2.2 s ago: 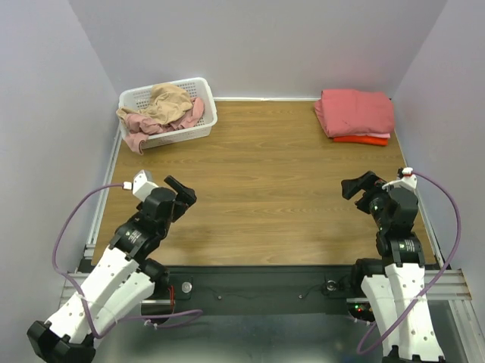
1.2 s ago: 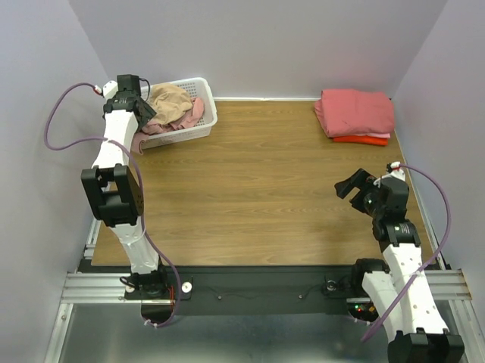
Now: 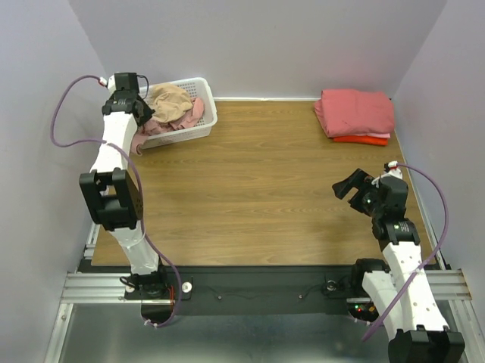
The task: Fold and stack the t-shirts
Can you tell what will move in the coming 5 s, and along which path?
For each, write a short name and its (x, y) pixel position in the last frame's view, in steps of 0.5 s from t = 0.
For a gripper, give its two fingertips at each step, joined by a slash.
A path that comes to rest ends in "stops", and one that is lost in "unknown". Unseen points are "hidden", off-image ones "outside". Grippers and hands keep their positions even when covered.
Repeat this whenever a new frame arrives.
pink t-shirt with pixel print: (161, 123) (195, 121) (235, 119) (280, 122) (274, 165) (270, 196) (270, 196) (270, 196) (266, 189) (260, 180) (255, 172)
beige t-shirt: (164, 103) (165, 114) (165, 128) (164, 139) stops
left gripper: (151, 115)/(148, 118) (189, 87)/(187, 90) (236, 60)/(234, 63) (271, 46)/(270, 50) (228, 121)/(216, 136) (200, 185)/(183, 205) (215, 219)/(209, 226) (218, 226)/(216, 229) (203, 196)/(201, 200) (178, 157)/(177, 162) (150, 118)/(150, 123)
right gripper: (336, 193)/(351, 204) (337, 193)/(352, 204) (339, 193)/(353, 205) (341, 192)/(355, 205) (335, 196)/(351, 208) (323, 202)/(342, 213) (297, 217)/(317, 225) (294, 217)/(303, 221) (306, 181)/(308, 184) (326, 143)/(327, 147) (350, 109)/(350, 114)

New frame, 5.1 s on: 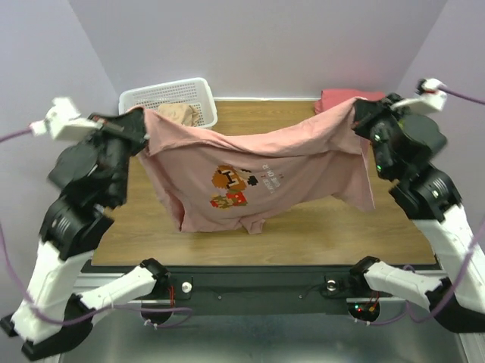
pink t-shirt with pixel print: (254, 170) (238, 98) (251, 163) (253, 180) (253, 181) (258, 180) (263, 178) stops
left gripper: (144, 110)/(145, 115) (149, 41)/(149, 46) (185, 183)/(184, 187) (163, 192)/(145, 213) (179, 174)/(160, 197) (194, 172)/(176, 194) (207, 167)/(190, 190) (204, 179)/(188, 197) (201, 191)/(187, 205) (200, 213)/(190, 223) (202, 221)/(197, 226)
right gripper: (355, 102)/(355, 107) (350, 53)/(350, 58) (342, 169)/(343, 173) (332, 191)/(343, 199) (304, 200)/(320, 206) (311, 193)/(327, 201) (324, 182)/(338, 194) (329, 183)/(343, 194) (335, 183)/(348, 194) (340, 187)/(352, 198) (347, 189)/(359, 200)

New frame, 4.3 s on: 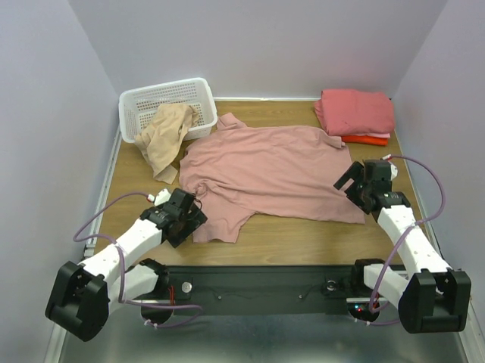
pink t-shirt with pixel print: (264, 175) (264, 175) (264, 176) (263, 177) (263, 178) (262, 180) (262, 181) (261, 181) (261, 181) (262, 183) (263, 185)
left gripper: (199, 209)/(187, 222) (201, 218)/(194, 225) (203, 224)/(200, 227) (203, 225)/(201, 228) (202, 227)/(200, 230) (198, 227)/(196, 230) (197, 228)/(195, 231) (198, 228)/(196, 231) (198, 228)/(196, 231) (195, 229)/(194, 232) (193, 229)/(192, 232)
right gripper: (336, 186)/(349, 197) (344, 188)/(356, 199) (350, 193)/(361, 203) (349, 209)/(356, 216) (350, 216)/(351, 220) (357, 209)/(359, 214) (355, 212)/(359, 219) (348, 219)/(354, 228) (350, 219)/(352, 224) (354, 217)/(355, 220) (359, 214)/(361, 217)

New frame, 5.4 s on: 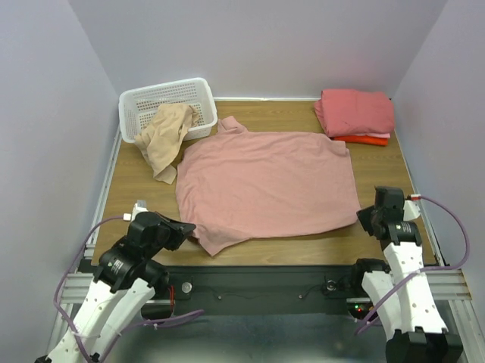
pink t-shirt with pixel print: (261, 186) (262, 176) (264, 172) (264, 170) (264, 169) (264, 169) (264, 170) (264, 175) (262, 185) stops
left gripper: (196, 225)/(194, 228) (193, 199)/(192, 202) (195, 178)/(193, 181) (197, 163)/(195, 166) (204, 158)/(200, 162) (204, 152)/(193, 162) (197, 149)/(183, 172) (190, 172)/(175, 194) (182, 185)/(165, 207) (194, 174)/(177, 196) (209, 181)/(195, 199)
right gripper: (357, 212)/(358, 216) (355, 197)/(357, 200) (353, 184)/(355, 187) (350, 177)/(352, 180) (348, 173)/(350, 178) (342, 167)/(350, 175) (332, 175)/(346, 185) (324, 185)/(340, 200) (334, 204)/(349, 216) stops

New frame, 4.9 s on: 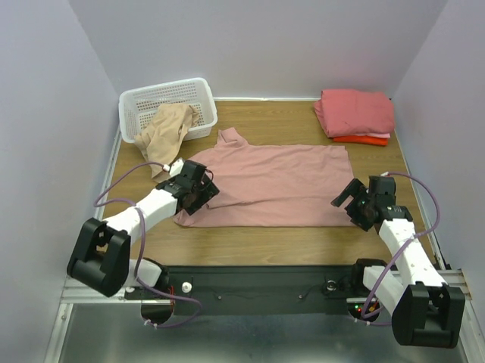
left gripper: (208, 179)/(193, 198) (214, 189)/(203, 202) (217, 188)/(214, 192) (224, 175)/(221, 179) (232, 167)/(225, 173) (242, 162)/(229, 168) (239, 130)/(221, 152) (228, 144)/(211, 167) (236, 148)/(219, 170) (248, 135)/(230, 157) (261, 124)/(242, 147)

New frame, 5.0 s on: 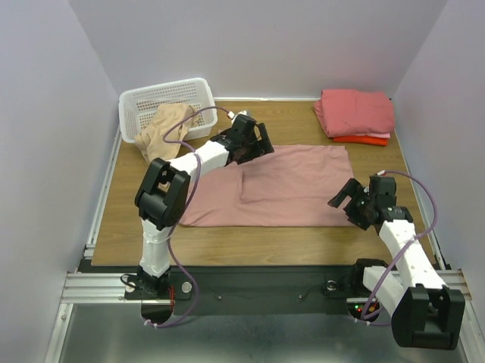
pink t-shirt with pixel print: (262, 185) (262, 185) (262, 185) (262, 185) (263, 185) (264, 185) (267, 181) (282, 166) (269, 164) (278, 117) (267, 175)
left gripper: (261, 124)/(242, 147) (226, 146)/(208, 169) (199, 197)/(187, 211) (184, 206)/(178, 216) (185, 209)/(183, 213) (186, 206)/(185, 209) (188, 189)/(186, 192) (161, 141)/(159, 145) (158, 103)/(157, 107) (174, 74)/(172, 79) (184, 188)/(182, 191)
right gripper: (330, 204)/(346, 214) (307, 201)/(326, 210) (319, 200)/(335, 210) (327, 203)/(339, 213) (346, 199)/(355, 209) (347, 210)/(349, 214) (355, 187)/(357, 191) (398, 135)/(397, 140) (399, 112)/(398, 116) (392, 95)/(391, 100) (361, 184)/(362, 187)

